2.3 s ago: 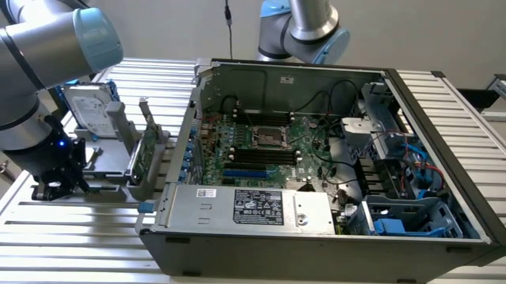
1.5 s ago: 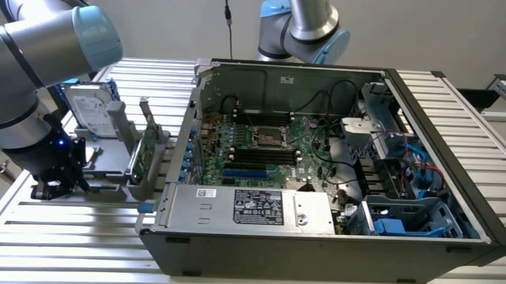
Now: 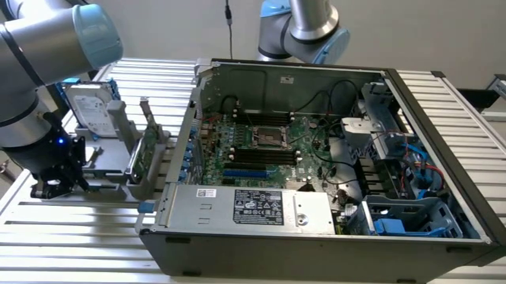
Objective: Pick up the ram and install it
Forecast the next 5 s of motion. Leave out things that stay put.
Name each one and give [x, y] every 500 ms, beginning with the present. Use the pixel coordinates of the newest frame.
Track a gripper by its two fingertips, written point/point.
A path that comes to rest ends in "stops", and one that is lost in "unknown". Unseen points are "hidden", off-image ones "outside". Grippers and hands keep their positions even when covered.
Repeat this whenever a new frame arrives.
green RAM stick: [81, 188] [81, 188] [81, 188] [81, 188] [80, 188] [79, 187] [77, 186] [75, 183] [71, 179] [66, 173] [62, 167]
gripper: [81, 190]/[81, 191] [82, 191]/[81, 193] [83, 191]/[82, 192] [83, 190]/[82, 192] [83, 190]/[82, 192] [82, 189]/[81, 191] [81, 188]/[80, 189] [79, 185]/[78, 187] [77, 182]/[76, 183] [72, 175]/[71, 176] [66, 167]/[65, 168]

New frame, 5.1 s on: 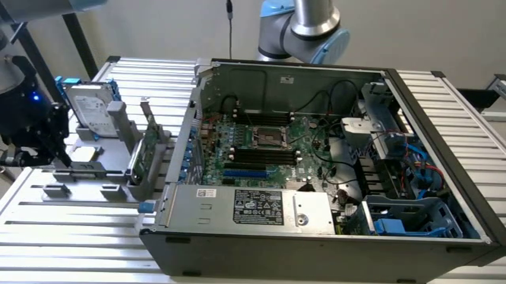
green RAM stick: [61, 166] [58, 158] [59, 150] [62, 141] [66, 133] [75, 127] [88, 125] [102, 121] [118, 118] [133, 115] [147, 112]
gripper: [65, 165]/[64, 167] [61, 157]/[60, 158] [63, 148]/[62, 150] [65, 139]/[64, 141] [68, 130]/[67, 132] [76, 125]/[75, 127] [91, 123]/[90, 124] [106, 119]/[105, 121] [120, 115]/[120, 117] [135, 111]/[135, 113] [150, 108]/[150, 109]

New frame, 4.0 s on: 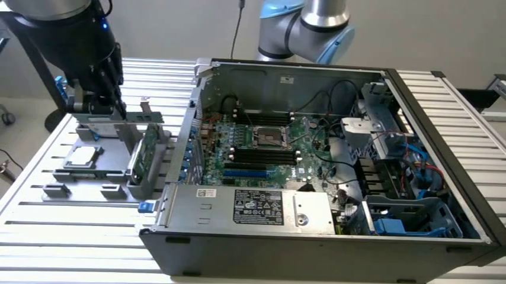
green RAM stick: [118, 118] [133, 115] [147, 112] [162, 109] [177, 109] [190, 109] [204, 110] [222, 112] [230, 111] [237, 109] [243, 104]
gripper: [120, 115]/[120, 117] [135, 111]/[135, 113] [150, 108]/[150, 109] [165, 106]/[164, 108] [179, 106]/[179, 108] [194, 107]/[194, 108] [208, 107]/[208, 109] [225, 109]/[225, 111] [233, 109]/[233, 111] [239, 106]/[239, 108] [245, 102]/[245, 104]

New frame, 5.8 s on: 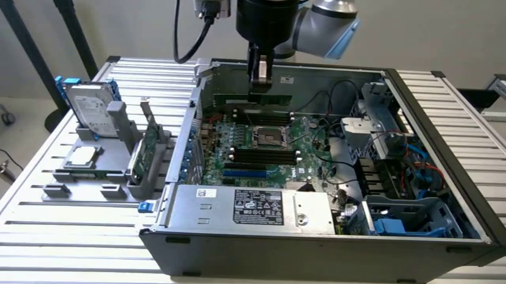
green RAM stick: [252, 100] [257, 99] [260, 98] [263, 99] [263, 102] [266, 105] [267, 107] [267, 111] [268, 114] [268, 118] [268, 121]
gripper: [254, 99]/[254, 100] [259, 97]/[259, 98] [263, 96]/[263, 97] [265, 97]/[265, 99] [266, 100]/[266, 101] [267, 103]/[267, 105] [268, 106]/[268, 108] [269, 110]/[269, 111] [270, 114]/[270, 115] [270, 117]/[270, 119] [270, 121]/[270, 122]

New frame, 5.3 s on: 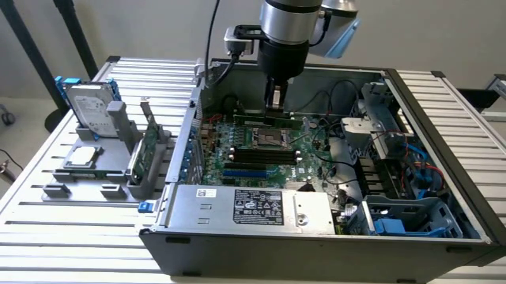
green RAM stick: [268, 122] [268, 122] [268, 123] [268, 125] [268, 127] [267, 130] [267, 133] [266, 137] [266, 142] [266, 145] [266, 148]
gripper: [270, 123]/[270, 124] [270, 123]/[270, 124] [270, 123]/[270, 124] [270, 123]/[270, 124] [269, 126]/[269, 127] [269, 129]/[269, 130] [268, 133]/[268, 134] [268, 137]/[268, 138] [268, 142]/[268, 143] [268, 147]/[268, 148] [268, 149]/[268, 150]

